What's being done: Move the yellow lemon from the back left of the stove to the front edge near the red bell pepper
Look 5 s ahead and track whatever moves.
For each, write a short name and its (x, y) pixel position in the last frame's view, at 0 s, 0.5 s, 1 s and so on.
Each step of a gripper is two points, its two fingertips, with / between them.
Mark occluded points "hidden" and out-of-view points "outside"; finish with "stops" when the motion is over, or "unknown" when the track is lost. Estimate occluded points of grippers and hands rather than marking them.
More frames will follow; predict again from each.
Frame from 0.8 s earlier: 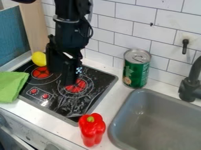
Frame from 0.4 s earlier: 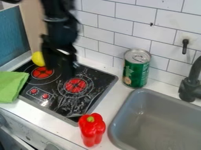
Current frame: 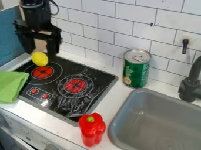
yellow lemon: (40, 59) (40, 59) (40, 59) (40, 59) (40, 59) (39, 60) (49, 64) (60, 69) (62, 83) (63, 97) (65, 104)
black robot gripper: (30, 54)/(51, 60) (27, 51)/(51, 50) (23, 52)/(46, 50) (26, 54)/(46, 50) (29, 60)/(49, 56) (31, 68)/(49, 64) (40, 72)/(60, 70) (48, 76)/(71, 77) (50, 91)/(71, 93) (52, 105)/(72, 109) (54, 112)/(74, 117)

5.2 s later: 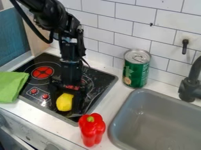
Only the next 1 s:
yellow lemon: (65, 102) (59, 102) (59, 102)
black robot gripper: (54, 111)/(75, 116) (47, 97)/(68, 103) (46, 79)/(67, 84)

